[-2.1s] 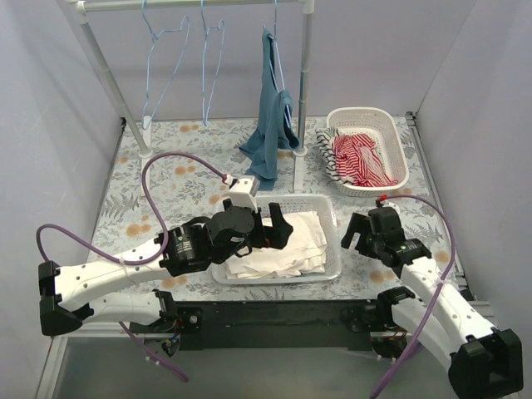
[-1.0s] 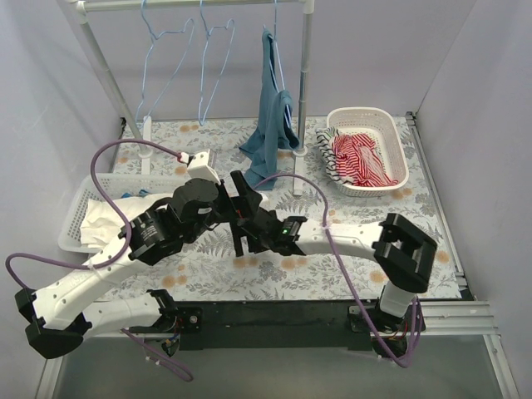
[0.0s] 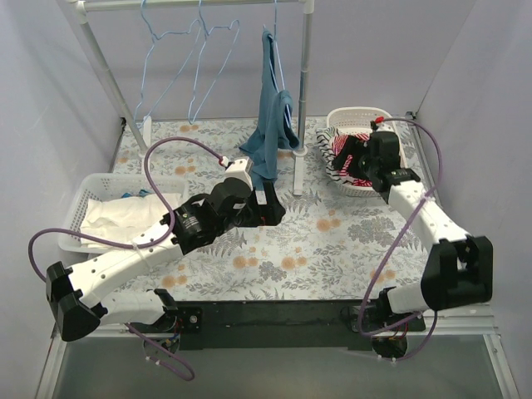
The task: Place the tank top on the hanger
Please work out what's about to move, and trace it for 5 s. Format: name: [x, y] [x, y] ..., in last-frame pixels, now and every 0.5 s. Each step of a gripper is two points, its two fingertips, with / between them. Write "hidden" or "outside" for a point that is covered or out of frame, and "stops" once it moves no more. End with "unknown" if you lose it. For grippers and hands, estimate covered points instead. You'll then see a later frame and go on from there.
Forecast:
red and white striped tank top: [361, 161] [361, 161] [363, 156] [356, 156] [342, 165] [319, 215] [317, 233] [317, 233] [317, 234] [286, 206] [260, 193]
robot's left gripper: [254, 211]/[284, 210] [256, 211]/[286, 211] [256, 211]/[286, 211] [256, 208]/[286, 209] [248, 200]/[278, 200] [239, 208]/[269, 207] [243, 235]/[269, 235] [264, 244]/[277, 246] [276, 235]/[277, 235] [241, 136]/[243, 136] [238, 165]/[240, 164]
robot's right gripper: [334, 162]/[355, 168] [341, 154]/[352, 158] [355, 149]/[355, 149] [396, 93]/[396, 93] [367, 101]/[367, 101] [350, 178]/[353, 179] [307, 229]/[323, 227] [308, 229]/[322, 229] [320, 227]/[320, 227] [340, 144]/[340, 144] [315, 158]/[315, 158]

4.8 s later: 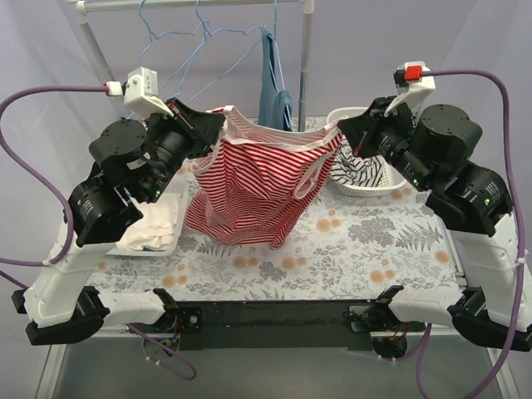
red and white striped tank top: [258, 179] [263, 213] [266, 228] stops
light blue wire hanger: [208, 57] [208, 57] [208, 57] [208, 57] [208, 57] [208, 57] [205, 49] [204, 87] [215, 158] [241, 212] [256, 234]
robot's left gripper: [223, 116]/[225, 115] [238, 218]/[242, 218] [226, 154]/[249, 154] [163, 51]/[190, 47] [179, 64]/[196, 64] [187, 70]/[199, 70] [202, 69]/[203, 69] [192, 73]/[193, 73] [198, 166]/[200, 166] [231, 222]/[232, 223] [241, 245]/[242, 246]
robot's right gripper: [340, 121]/[340, 121] [310, 229]/[310, 229] [306, 231]/[321, 227] [303, 229]/[317, 225] [300, 229]/[314, 224] [299, 229]/[313, 224] [299, 229]/[313, 225] [300, 228]/[314, 223] [309, 248]/[322, 244] [309, 262]/[318, 260] [323, 238]/[323, 238]

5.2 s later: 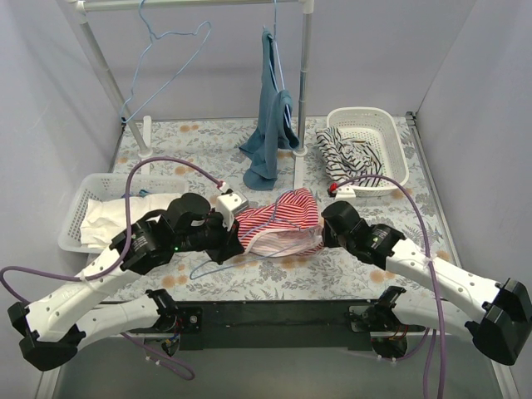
light blue wire hanger: [259, 238] [270, 238] [281, 238] [287, 240] [288, 241] [288, 241] [289, 241] [289, 242] [289, 242] [292, 239] [300, 230]
robot's left gripper: [244, 249]/[245, 250] [263, 251]/[264, 252] [284, 247]/[285, 248] [289, 251]/[290, 252] [286, 241]/[294, 248] [250, 233]/[260, 234] [243, 273]/[251, 272] [250, 269]/[258, 269] [258, 260]/[265, 260] [260, 250]/[261, 250] [254, 240]/[254, 240]
robot's right gripper: [324, 233]/[324, 233] [317, 228]/[317, 228] [318, 229]/[329, 227] [307, 219]/[322, 214] [308, 214]/[309, 214] [308, 217]/[310, 216] [308, 218]/[310, 217] [311, 218]/[313, 218] [311, 218]/[313, 217] [321, 216]/[324, 215] [334, 202]/[337, 202]

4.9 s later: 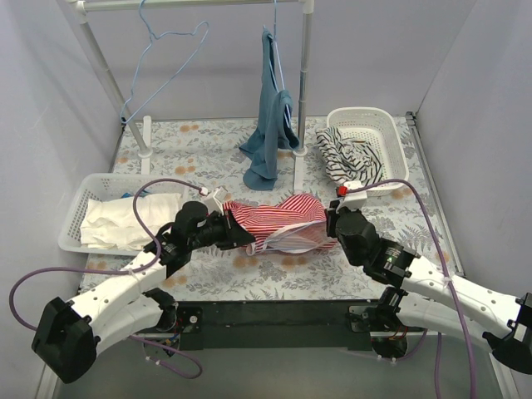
red and white striped tank top: [274, 225] [274, 227] [274, 228] [274, 230] [274, 230] [275, 231] [275, 231] [279, 225] [283, 218] [287, 211] [283, 217]
light blue wire hanger: [299, 231] [303, 226] [303, 224] [303, 224] [303, 224] [304, 225] [303, 223] [294, 203] [286, 182] [277, 162] [269, 173]
robot's left gripper: [254, 239]/[255, 239] [252, 240]/[253, 240] [254, 233]/[254, 232] [249, 226]/[252, 224] [250, 227]/[251, 227] [253, 217]/[253, 217] [254, 216]/[255, 215] [247, 188]/[255, 185] [220, 125]/[240, 131] [210, 114]/[228, 129] [221, 181]/[234, 192]
robot's right gripper: [328, 208]/[331, 208] [337, 201]/[340, 201] [337, 202]/[340, 202] [336, 195]/[339, 195] [338, 198]/[341, 198] [343, 205]/[346, 204] [331, 193]/[334, 193] [330, 176]/[333, 176] [320, 108]/[324, 107] [296, 107]/[300, 105] [271, 142]/[274, 140]

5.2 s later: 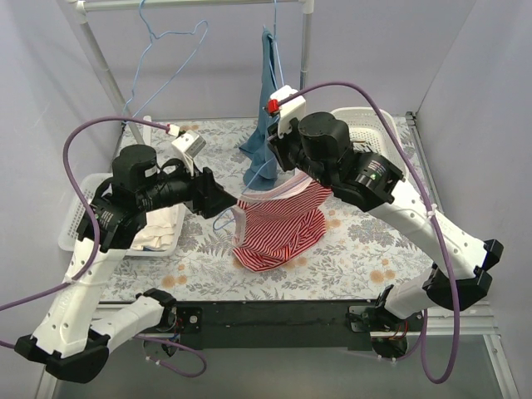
red and white striped tank top: [282, 219] [281, 223] [281, 226] [279, 230] [270, 228] [242, 213] [230, 193] [225, 166] [218, 135] [221, 128] [226, 126]
light blue wire hanger: [267, 178] [267, 185] [268, 190] [261, 196] [240, 194] [203, 170] [195, 127] [198, 90] [199, 61] [209, 58] [220, 60]
robot's left gripper: [224, 189]/[237, 199] [248, 203]/[260, 212] [251, 212]/[253, 213] [245, 220]/[247, 221] [223, 227]/[225, 228] [182, 203]/[185, 203] [198, 147]/[201, 147] [195, 91]/[198, 92] [197, 77]/[199, 77] [212, 79]/[214, 79] [211, 90]/[225, 91]
robot's right gripper: [270, 142]/[273, 140] [270, 148]/[272, 146] [270, 155]/[273, 153] [267, 173]/[291, 156] [297, 171]/[326, 159] [295, 173]/[325, 162] [289, 176]/[317, 166] [290, 177]/[319, 167] [290, 177]/[318, 167] [292, 179]/[320, 169] [296, 179]/[325, 170]

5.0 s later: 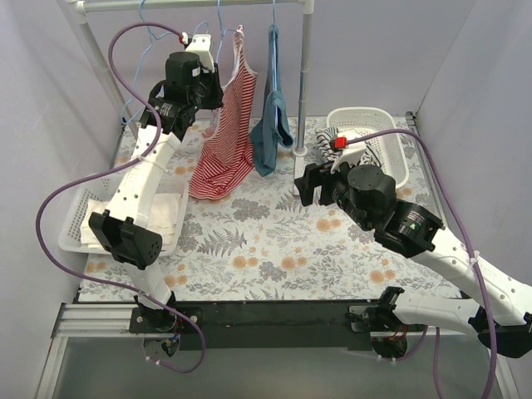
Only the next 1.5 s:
robot's left gripper: [216, 92]/[221, 92] [193, 90]/[226, 92] [221, 165]/[247, 174] [242, 231]/[268, 237]
robot's right gripper: [296, 179]/[324, 169] [296, 185]/[324, 176] [304, 205]/[332, 197] [312, 221]/[339, 216]

